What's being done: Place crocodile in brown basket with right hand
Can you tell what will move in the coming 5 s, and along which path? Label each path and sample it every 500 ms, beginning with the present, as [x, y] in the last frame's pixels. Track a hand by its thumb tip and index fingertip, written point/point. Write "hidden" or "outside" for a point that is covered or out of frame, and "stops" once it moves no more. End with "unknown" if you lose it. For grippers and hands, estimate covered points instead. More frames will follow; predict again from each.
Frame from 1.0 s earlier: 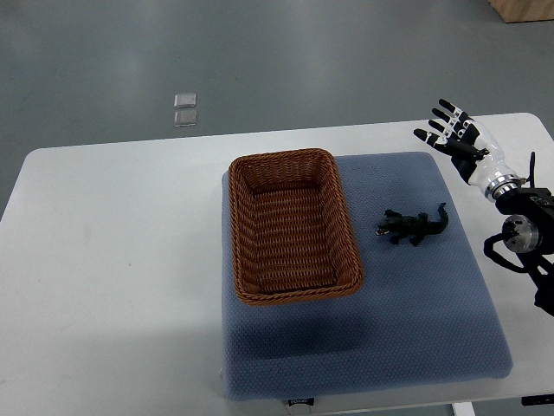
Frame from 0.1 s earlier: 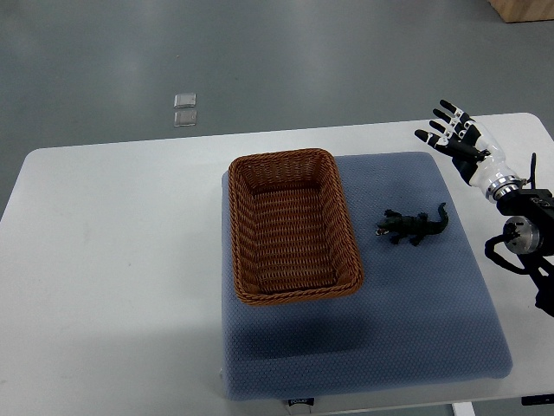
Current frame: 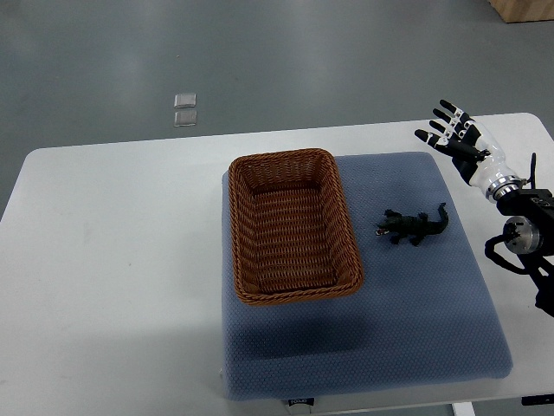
right robot hand: [415, 133]/[441, 101] [417, 128]/[440, 94] [418, 123]/[439, 86] [402, 140]/[413, 88] [405, 179]/[385, 119] [426, 214]/[380, 167] [433, 234]/[379, 194] [434, 238]/[382, 200] [433, 239]/[381, 202] [434, 240]/[384, 206] [432, 240]/[384, 209]

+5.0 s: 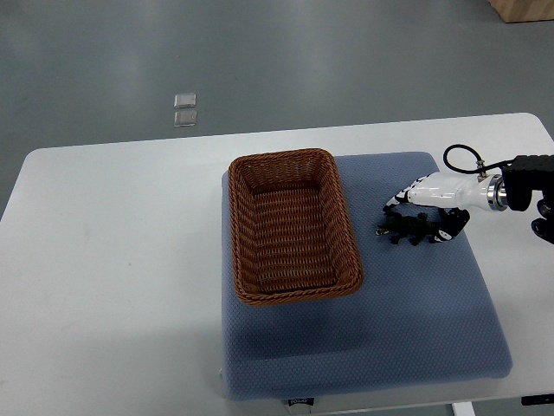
dark toy crocodile: [413, 226] [411, 224] [410, 218] [405, 190] [376, 161] [307, 175] [288, 197] [288, 208] [290, 217] stops
right robot hand: [432, 240]/[384, 209] [430, 234]/[387, 211] [428, 230]/[389, 206] [425, 202]/[389, 174] [397, 173]/[363, 142] [330, 183]/[288, 160] [310, 203]/[266, 184] [314, 188]/[270, 158] [319, 165]/[276, 120] [345, 153]/[322, 113] [377, 144]/[378, 113]

